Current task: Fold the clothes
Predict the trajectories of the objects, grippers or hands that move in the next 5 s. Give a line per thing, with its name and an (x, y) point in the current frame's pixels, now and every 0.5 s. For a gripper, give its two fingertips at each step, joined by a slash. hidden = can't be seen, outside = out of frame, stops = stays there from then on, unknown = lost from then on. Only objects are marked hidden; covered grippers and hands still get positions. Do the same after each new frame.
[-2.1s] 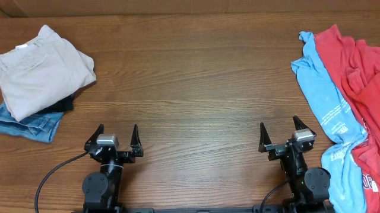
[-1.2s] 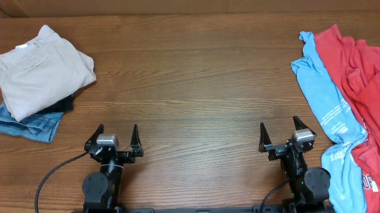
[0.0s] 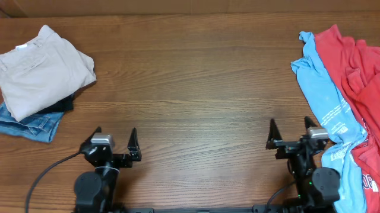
light blue T-shirt: (334, 118) (334, 118) (334, 118) (324, 114) (306, 107) (289, 99) (272, 92) (268, 90) (270, 92) stops
red T-shirt: (358, 95) (358, 95) (358, 95) (354, 98) (348, 102) (334, 104) (316, 105) (312, 105) (325, 104) (327, 106) (327, 108)
robot's left gripper: (101, 128)/(133, 128) (99, 114)/(133, 113) (107, 115)/(139, 114) (106, 115)/(139, 114) (106, 114)/(139, 113) (106, 114)/(139, 113) (107, 115)/(139, 114) (110, 116)/(141, 115) stops
robot's right gripper: (272, 120)/(305, 117) (273, 97)/(307, 98) (314, 101)/(342, 118) (329, 137)/(341, 154) (321, 97)/(321, 97) (253, 73)/(253, 73) (302, 70)/(317, 75) (311, 98)/(312, 98) outside (304, 70)/(317, 75) (299, 94)/(301, 94)

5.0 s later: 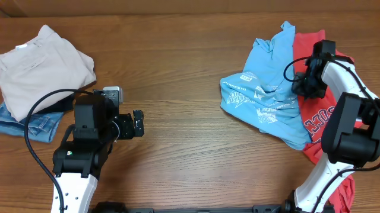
light blue T-shirt: (271, 92) (274, 93) (274, 93) (274, 93) (252, 89) (226, 85) (224, 85) (224, 85) (224, 85) (222, 83) (214, 79)
red T-shirt: (327, 108) (335, 115) (339, 122) stops
robot's left gripper: (111, 116)/(141, 114) (111, 116)/(141, 114) (117, 111)/(147, 111) (194, 94)/(218, 103) (230, 105)/(233, 106) (154, 46)/(173, 44) (172, 109)/(198, 105) (173, 128)/(198, 120) (160, 124)/(186, 116) (163, 124)/(164, 124) (90, 74)/(114, 57)
robot's right gripper: (299, 94)/(301, 94) (362, 104)/(363, 104) (343, 84)/(349, 93) (308, 72)/(319, 80) (309, 74)/(320, 81) (311, 73)/(322, 81) (311, 73)/(322, 81) stops

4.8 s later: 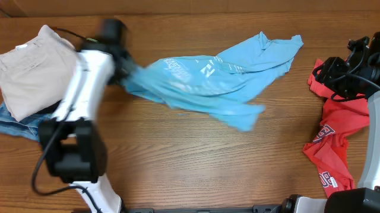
light blue T-shirt: (217, 80) (208, 77) (208, 77) (208, 77) (208, 77) (207, 77) (207, 76) (200, 80) (194, 85) (187, 89) (185, 90)
robot's left gripper: (121, 73)/(122, 72) (125, 92)/(151, 80) (193, 114)/(209, 109) (196, 106)/(212, 101) (197, 109)/(211, 104) (200, 104)/(212, 100) (195, 101)/(206, 97) (201, 96)/(201, 96) (178, 109)/(178, 109) (110, 115)/(110, 115) (108, 115)/(108, 115)
robot's right gripper: (313, 73)/(325, 80) (313, 73)/(325, 80) (313, 73)/(325, 80) (313, 73)/(325, 80) (313, 73)/(325, 80) (313, 73)/(325, 80) (313, 73)/(325, 80) (314, 73)/(325, 80) (314, 73)/(326, 80) (305, 77)/(317, 84) (260, 95)/(273, 99)

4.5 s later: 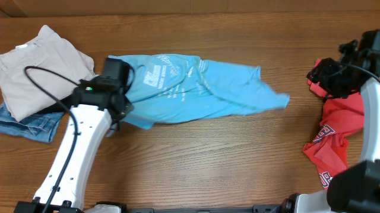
light blue T-shirt: (187, 89) (185, 90) (182, 92) (183, 91) (192, 98) (196, 101) (196, 101) (196, 101) (193, 92) (191, 88) (191, 88)
robot's right gripper: (305, 77)/(317, 84) (260, 95)/(273, 99) (263, 105)/(265, 105) (279, 78)/(279, 79) (301, 88)/(305, 90) (296, 97)/(308, 101) (265, 106)/(281, 112) (267, 107)/(268, 107) (276, 64)/(294, 70) (272, 101)/(288, 106) (272, 101)/(286, 107)

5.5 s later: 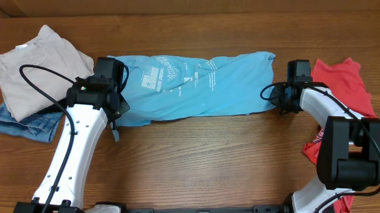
light blue T-shirt: (191, 88) (191, 88) (191, 92) (204, 117) (205, 137) (190, 50) (187, 33) (190, 59) (192, 76) (193, 89) (190, 96)
robot's left gripper: (107, 114)/(107, 114) (107, 114)/(107, 114) (89, 97)/(89, 97) (42, 114)/(42, 114) (65, 65)/(65, 65) outside (82, 32)/(82, 32) (118, 103)/(118, 103) (107, 115)/(107, 115) (109, 142)/(109, 141) (100, 154)/(100, 154)
robot's right gripper: (277, 100)/(280, 102) (278, 105)/(278, 105) (314, 75)/(314, 75) outside (357, 34)/(357, 34) outside (340, 15)/(340, 15) (300, 86)/(300, 86) (307, 107)/(307, 107) (309, 123)/(309, 124) (314, 134)/(314, 134)

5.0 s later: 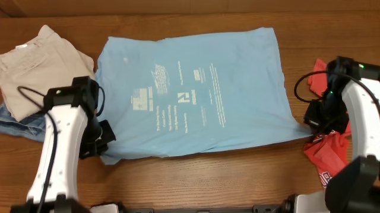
light blue T-shirt: (190, 96) (188, 95) (188, 92) (188, 90) (188, 90) (188, 89) stops
robot's left gripper: (100, 154)/(100, 154) (89, 140)/(89, 140) (96, 127)/(96, 127) (96, 116)/(96, 116) (99, 116)/(99, 116) (100, 104)/(102, 103) (100, 112)/(103, 110) (96, 122)/(107, 114) (105, 118)/(106, 118) (103, 92)/(103, 92) (96, 91)/(96, 91)
robot's right gripper: (314, 134)/(314, 134) (313, 125)/(313, 125) (308, 107)/(308, 107) (294, 103)/(294, 103) (291, 98)/(291, 98) (291, 97)/(291, 97) (291, 97)/(291, 97) (291, 98)/(291, 98) (291, 98)/(291, 98) (291, 98)/(291, 98) (293, 90)/(293, 91)

